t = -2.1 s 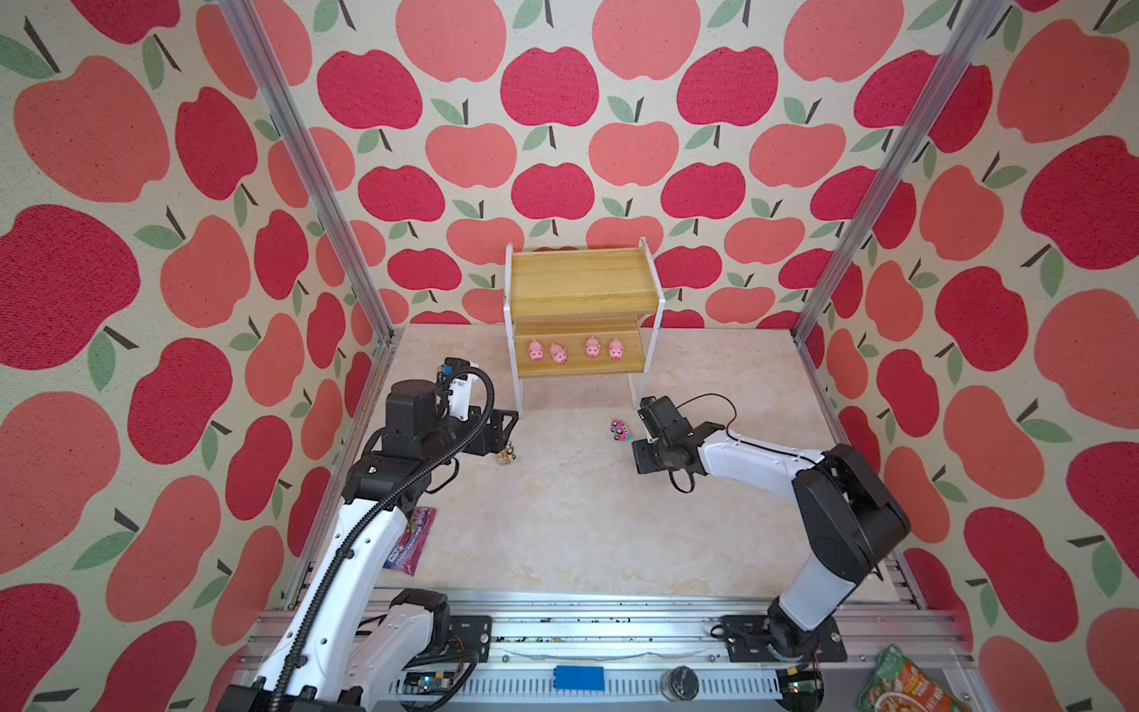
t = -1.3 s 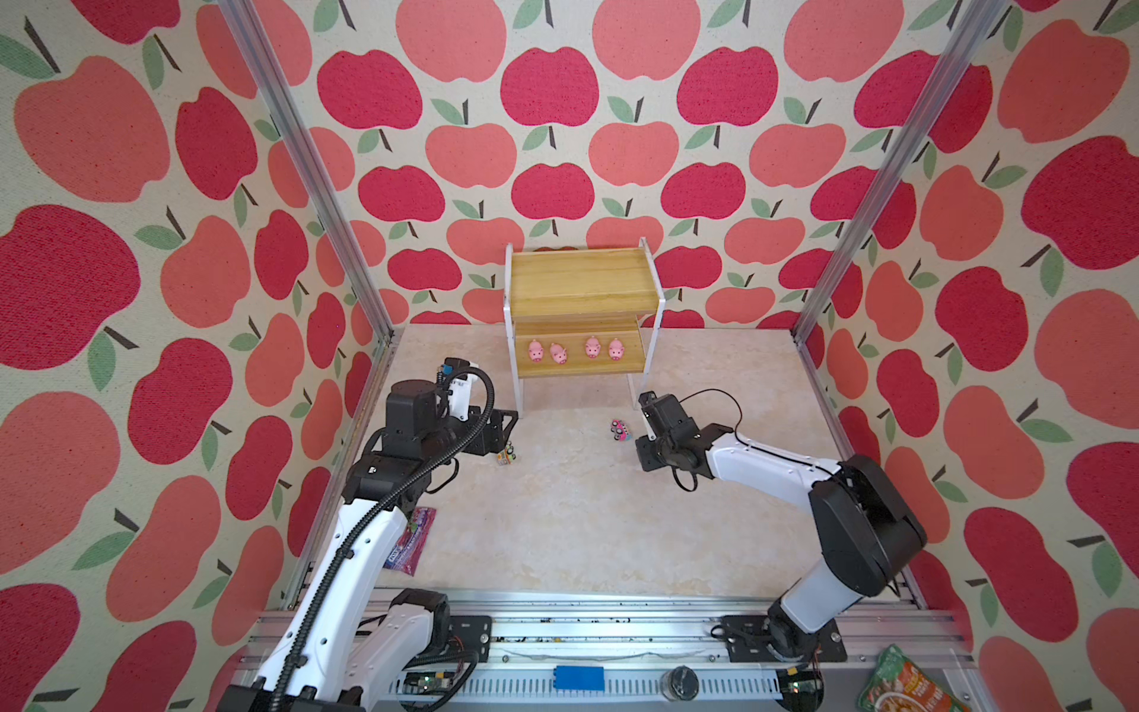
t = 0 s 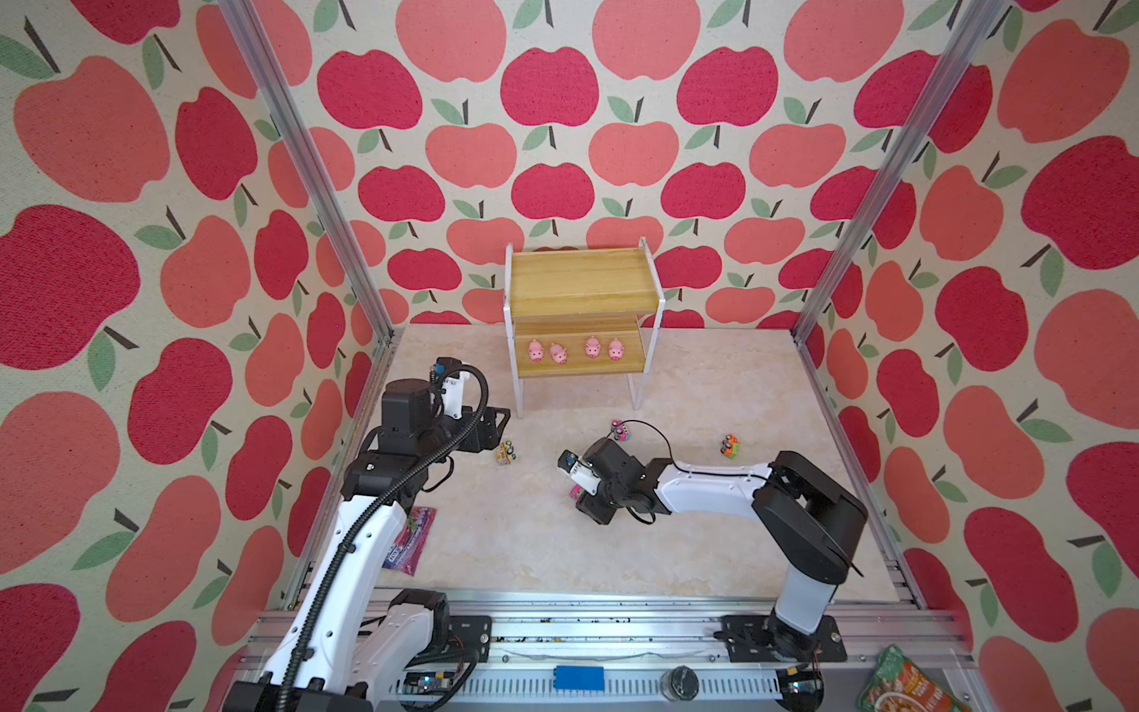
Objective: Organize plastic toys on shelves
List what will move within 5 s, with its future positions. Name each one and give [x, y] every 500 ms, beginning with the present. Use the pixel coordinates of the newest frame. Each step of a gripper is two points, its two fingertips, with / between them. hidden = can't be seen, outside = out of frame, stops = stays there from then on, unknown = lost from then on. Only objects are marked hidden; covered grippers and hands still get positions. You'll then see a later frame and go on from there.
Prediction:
pink and green toy truck: [580, 490] [580, 488] [586, 481] [592, 474] [594, 472] [594, 472] [594, 472] [595, 468] [589, 433] [574, 376] [555, 333]
robot's left gripper: [473, 410]/[509, 413] [474, 412]/[509, 414] [495, 418]/[530, 425] [522, 433]/[555, 449] [561, 467]/[587, 493] [575, 458]/[597, 484] [589, 463]/[602, 482] [594, 466]/[600, 475] [586, 436]/[596, 444] [570, 379]/[582, 385] [544, 333]/[558, 337]
robot's right gripper: [578, 508]/[590, 489] [581, 503]/[594, 484] [595, 483]/[612, 468] [616, 493]/[638, 479] [614, 496]/[637, 482] [615, 499]/[637, 485] [622, 492]/[642, 479] [622, 490]/[641, 478] [624, 492]/[644, 480] [624, 492]/[642, 480] [613, 481]/[633, 463]

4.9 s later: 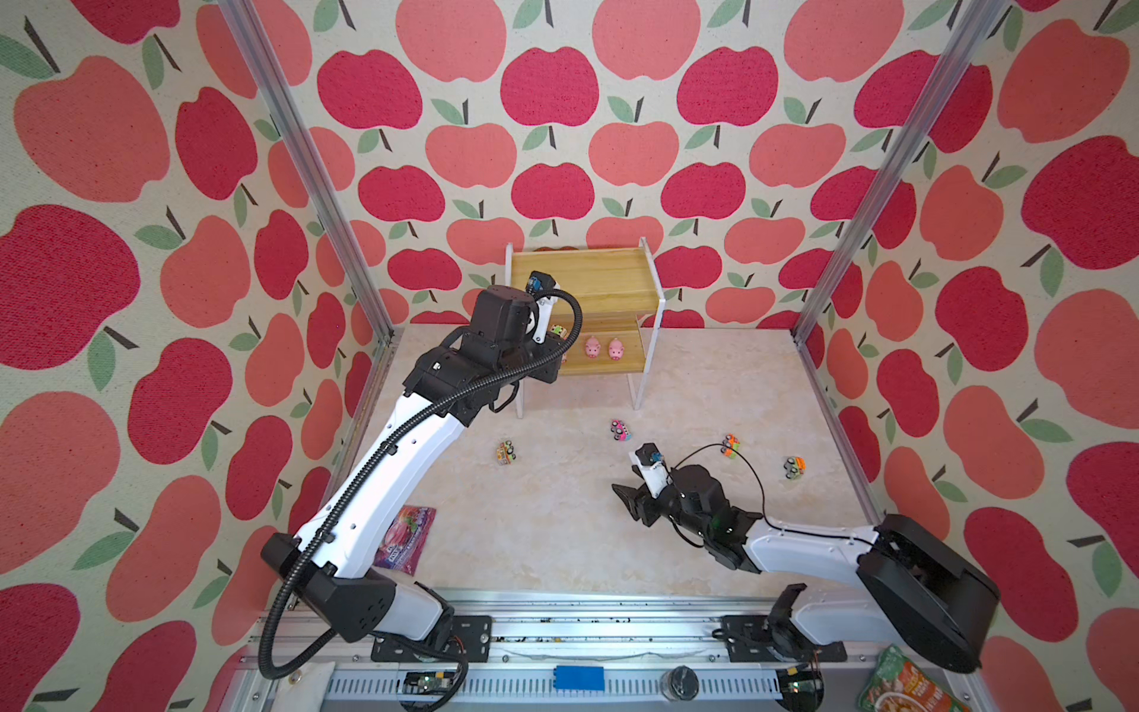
pink and green toy truck: [555, 333] hidden hidden hidden hidden [525, 294] stops
robot's left gripper: [548, 339]/[562, 343] [530, 305]/[544, 307] [522, 287]/[535, 288] [518, 290]/[533, 291] [512, 283]/[541, 284] [491, 285]/[542, 287] [410, 392]/[460, 377] [422, 451]/[466, 431] [412, 452]/[456, 431] stops
robot's right gripper: [613, 487]/[633, 469] [625, 455]/[648, 433] [628, 458]/[650, 435] [630, 457]/[652, 433] [630, 457]/[652, 433] [618, 464]/[643, 435] [568, 473]/[590, 445] [516, 462]/[540, 438] [499, 458]/[524, 436] [492, 454]/[518, 435] [493, 460]/[516, 443]

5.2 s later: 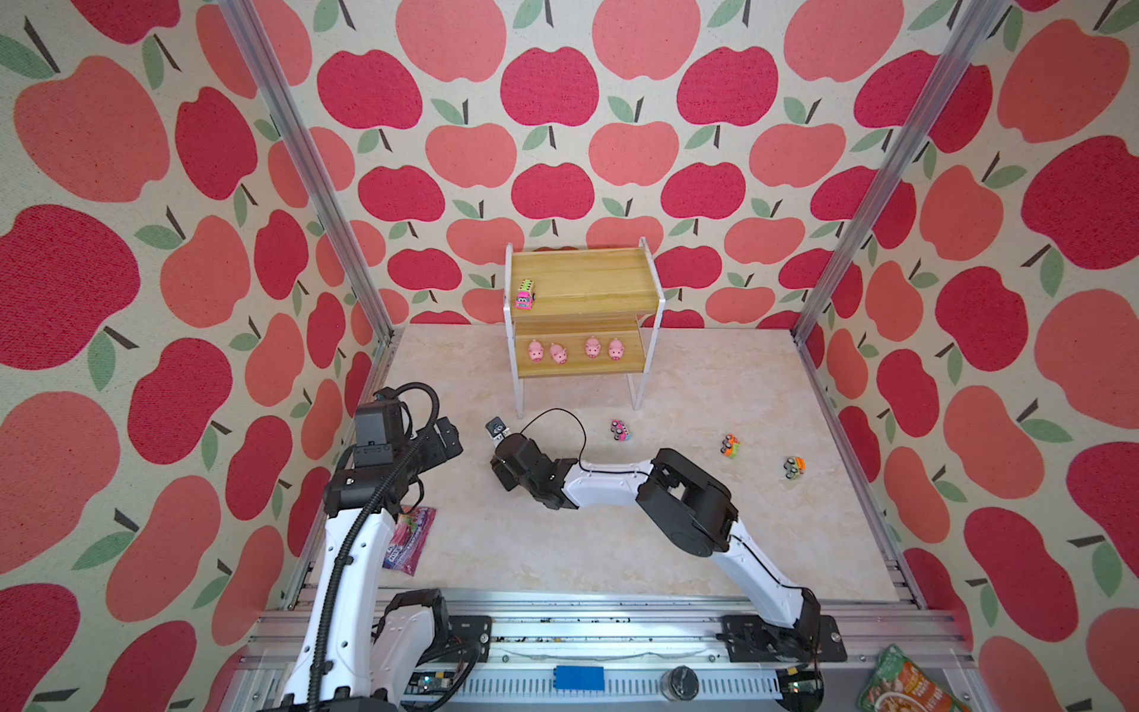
yellow-green toy truck: hidden [512, 465] [534, 491] [554, 492] [575, 477] [575, 477] [575, 477] [575, 477] hidden hidden hidden
robot's left gripper: [411, 451]/[456, 430] [418, 452]/[463, 433] [434, 454]/[479, 439] [439, 454]/[484, 441] stops
robot's right gripper: [495, 457]/[511, 445] [508, 470]/[518, 460] [533, 504]/[542, 494] [557, 493]/[567, 490] [572, 481]/[581, 486] [585, 473]/[603, 478] [577, 492]/[600, 475] [570, 486]/[588, 467] [565, 476]/[573, 468] [564, 492]/[571, 482] [566, 519]/[576, 501]

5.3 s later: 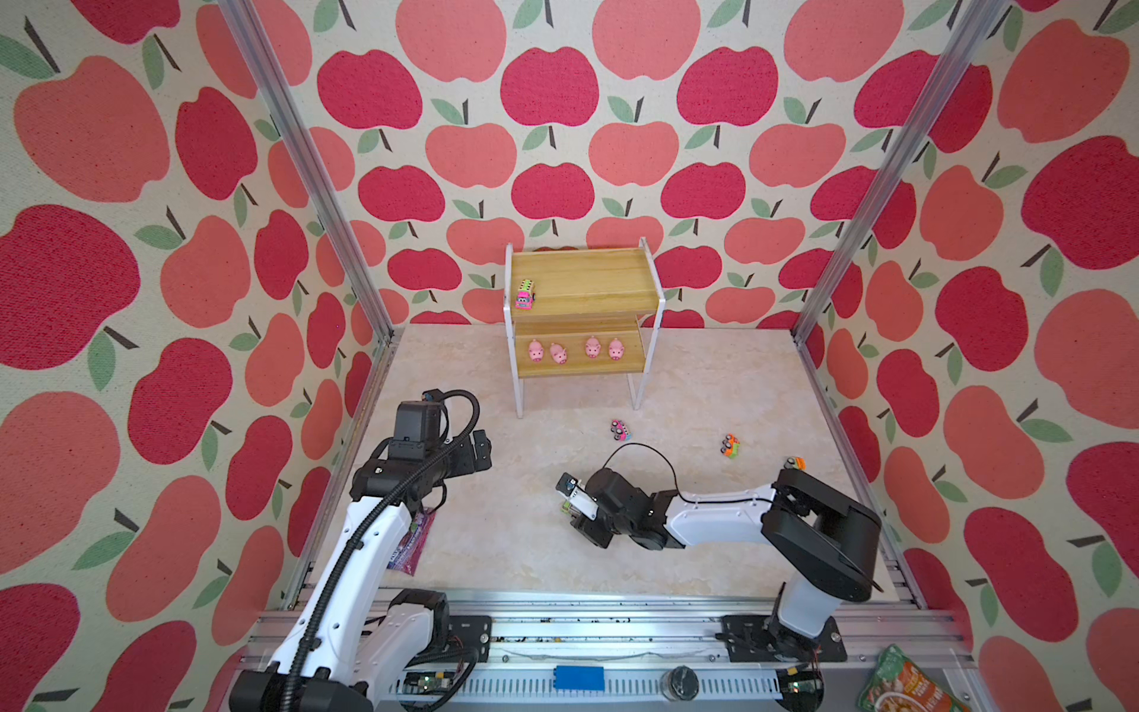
robot's left gripper: [444, 454]/[489, 445] [444, 454]/[490, 445] [472, 454]/[515, 454] [526, 468]/[566, 486] [550, 474]/[591, 483] [567, 473]/[595, 477] [571, 478]/[593, 484] [577, 479]/[590, 482] [577, 477]/[588, 481] [585, 417]/[597, 420] [564, 337]/[578, 340]
robot's right gripper: [573, 524]/[585, 503] [582, 510]/[596, 492] [590, 492]/[605, 476] [601, 488]/[621, 471] [642, 448]/[668, 440] [655, 450]/[681, 442] stops

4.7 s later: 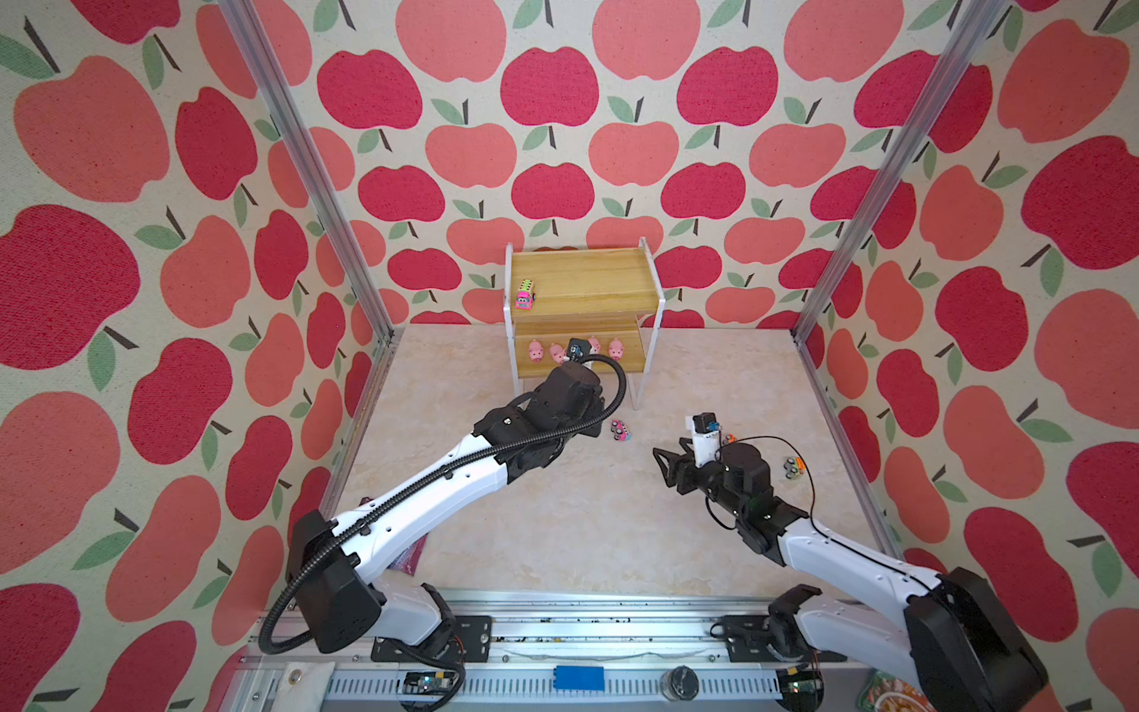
robot's left gripper: [581, 393]/[595, 396] [558, 306]/[573, 308] [552, 273]/[566, 275] [541, 272]/[556, 273] [551, 275]/[565, 276] [546, 276]/[561, 277] [542, 280]/[565, 282] [543, 265]/[581, 268] [544, 244]/[592, 250] [502, 316]/[552, 326] [476, 407]/[525, 415]
robot's right gripper: [654, 451]/[679, 441] [651, 454]/[675, 445] [645, 461]/[669, 451] [642, 464]/[665, 452] [639, 466]/[662, 453] [637, 467]/[660, 453] [637, 467]/[660, 453] [637, 468]/[659, 453] [637, 466]/[662, 450] [637, 462]/[666, 446] [624, 452]/[653, 441]

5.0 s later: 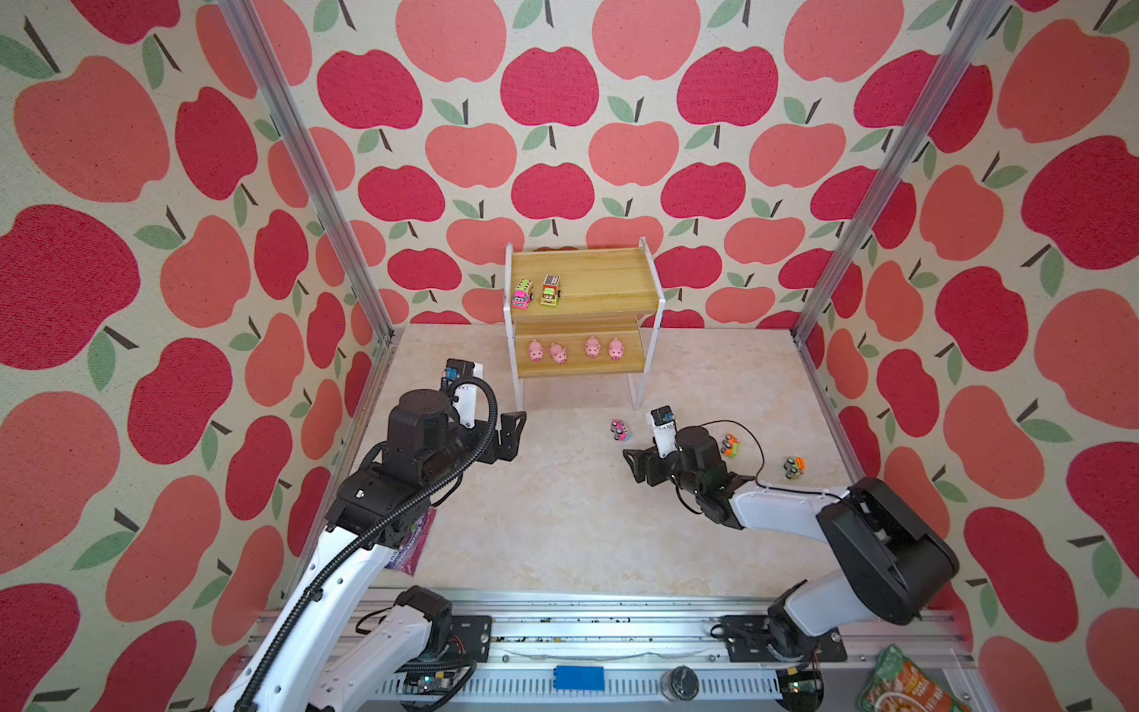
pink toy car: [618, 429] [618, 429] [618, 429] [618, 429] [618, 429] [616, 435] [610, 459] [604, 477] stops
robot's left gripper: [476, 407]/[525, 415] [483, 426]/[529, 434] [497, 414]/[541, 423] [483, 419]/[527, 426] [473, 415]/[516, 420] [472, 415]/[516, 421] [472, 415]/[515, 421] [476, 419]/[519, 422] [520, 452]/[565, 451] [559, 470]/[602, 462] [575, 475]/[610, 463]
robot's right gripper: [624, 452]/[653, 441] [613, 446]/[641, 438] [610, 446]/[638, 439] [607, 443]/[634, 438] [606, 430]/[632, 427] [612, 432]/[624, 430] [609, 461]/[621, 455] [588, 494]/[609, 477] [628, 467]/[655, 456] [674, 460]/[704, 459] [674, 469]/[703, 468]

